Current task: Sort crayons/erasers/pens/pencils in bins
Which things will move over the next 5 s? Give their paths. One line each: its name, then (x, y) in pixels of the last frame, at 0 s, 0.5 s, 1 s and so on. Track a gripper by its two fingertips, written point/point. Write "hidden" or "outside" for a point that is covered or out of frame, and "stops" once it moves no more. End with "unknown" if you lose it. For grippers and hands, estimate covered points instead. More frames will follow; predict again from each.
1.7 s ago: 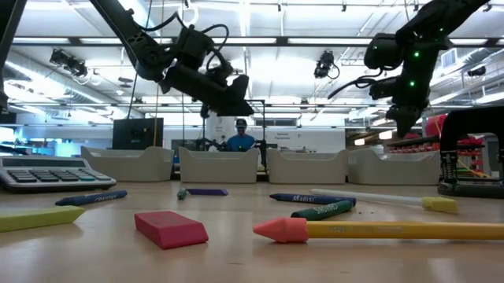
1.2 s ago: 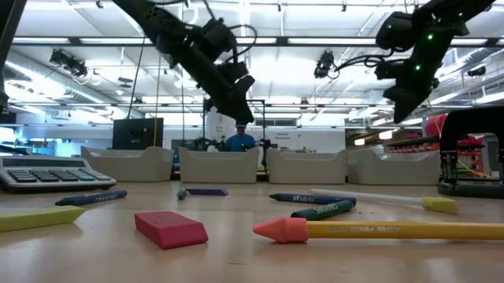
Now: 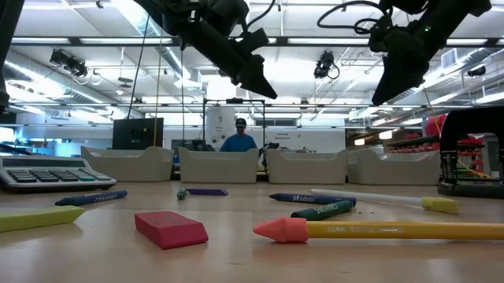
robot's left gripper: (274, 96)/(275, 96) (275, 92)/(276, 92) (260, 84)/(260, 84) (258, 87)/(258, 87) (253, 92)/(253, 93) (241, 99)/(242, 99) (228, 111)/(228, 111) (225, 109)/(224, 108) (240, 120)/(239, 120) (230, 125)/(229, 125) (186, 146)/(173, 149)
robot's right gripper: (375, 103)/(376, 106) (360, 98)/(361, 102) (349, 89)/(350, 94) (341, 104)/(342, 108) (332, 104)/(334, 108) (351, 114)/(353, 121) (360, 164)/(359, 166) (322, 140)/(320, 143) (319, 140)/(317, 143) (321, 169)/(319, 169) (319, 178)/(316, 173)

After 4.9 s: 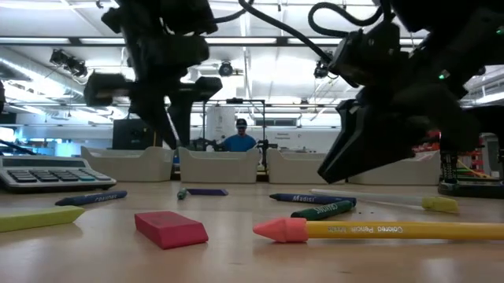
robot's left gripper: (188, 145)/(176, 148) (174, 159)/(154, 162) (187, 173)/(166, 174) (189, 192)/(169, 194) (188, 193)/(169, 194) (177, 194)/(174, 194) (180, 186)/(178, 186) (180, 139)/(179, 139) (185, 156)/(179, 154) (188, 157)/(182, 155) (206, 158)/(201, 155)
robot's right gripper: (325, 179)/(321, 175) (326, 188)/(322, 181) (338, 194)/(332, 187) (344, 197)/(338, 190) (344, 198)/(339, 190) (344, 198)/(339, 191) (350, 165)/(344, 160) (345, 144)/(341, 141) (345, 145)/(342, 143) (348, 147)/(344, 144) (310, 127)/(309, 124)

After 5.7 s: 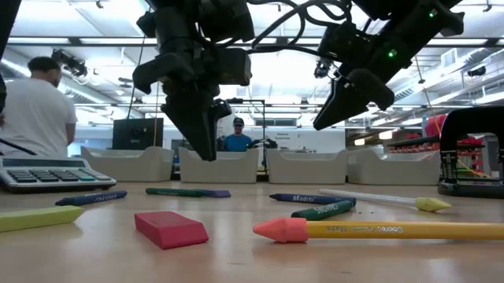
green crayon: (175, 192) (175, 192) (175, 192) (176, 192) (177, 192) (178, 192) (191, 179) (168, 184) (134, 194) (140, 194) (148, 193)
purple eraser: (211, 193) (211, 193) (211, 193) (212, 193) (212, 193) (213, 193) (222, 188) (226, 188) stops
robot's left gripper: (212, 159)/(207, 158) (217, 160)/(213, 160) (210, 171)/(203, 173) (189, 178)/(179, 180) (183, 194)/(174, 197) (182, 197)/(179, 198) (184, 189)/(182, 190) (182, 166)/(182, 166) (160, 167)/(157, 167) (137, 176)/(130, 176) (144, 184)/(136, 185)
robot's right gripper: (317, 129)/(316, 126) (319, 120)/(320, 118) (325, 89)/(327, 89) (326, 90)/(328, 90) (327, 91)/(329, 91) (328, 92)/(330, 92) (330, 95)/(332, 95) (338, 102)/(339, 101) (345, 107)/(347, 106) stops

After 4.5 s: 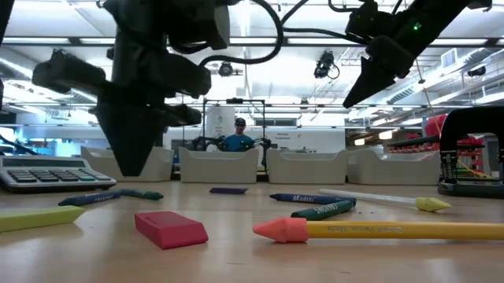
green crayon: (140, 194) (148, 193) (150, 193) (150, 193) (150, 193) (149, 193) (145, 193) stops
robot's left gripper: (137, 176)/(130, 176) (144, 184)/(136, 185) (151, 186)/(142, 187) (155, 181)/(139, 184) (151, 179)/(136, 181) (151, 180)/(136, 180) (154, 188)/(143, 189) (150, 189)/(143, 189) (147, 189)/(139, 189) stops

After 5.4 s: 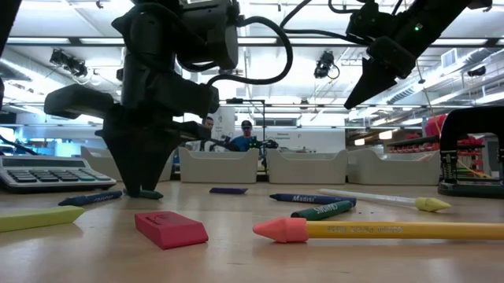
green crayon: (143, 193) (145, 193) (145, 180) (168, 156) (170, 130) (163, 130) (156, 131) (150, 135) (150, 138) hidden hidden
robot's left gripper: (145, 203)/(132, 203) (145, 200)/(139, 201) (148, 182)/(142, 182) (169, 158)/(167, 158) (167, 131)/(166, 131) (159, 124)/(160, 124) (147, 125)/(148, 126) (147, 138)/(148, 139) (148, 138)/(149, 139) (142, 139)/(144, 140) (141, 147)/(143, 149)
robot's right gripper: (347, 108)/(348, 108) (347, 108)/(348, 108) (349, 110)/(350, 109) (354, 114)/(354, 113) (356, 115)/(356, 114) (348, 116)/(348, 114) (330, 119)/(332, 116) (313, 109)/(315, 109) (312, 103)/(315, 103) (315, 94)/(318, 93) (310, 110)/(313, 110)

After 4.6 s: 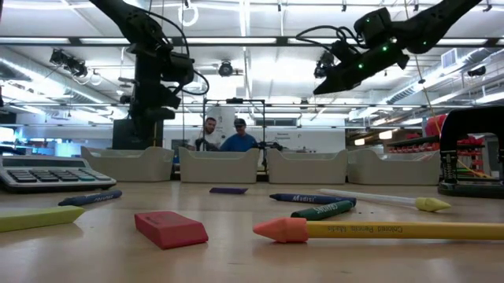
robot's left gripper: (143, 140)/(145, 141) (140, 150)/(143, 152) (165, 135)/(170, 138) (235, 111)/(239, 110) (272, 83)/(276, 81) (285, 84)/(287, 82) (285, 86)/(286, 84) (282, 93)/(283, 92) stops
robot's right gripper: (314, 93)/(317, 93) (309, 110)/(312, 110) (304, 104)/(307, 105) (316, 127)/(320, 128) (364, 123)/(368, 122) (396, 131)/(404, 129) (403, 158)/(411, 155) (407, 166)/(415, 162) (409, 165)/(413, 163) (409, 158)/(410, 157) (401, 143)/(402, 143)

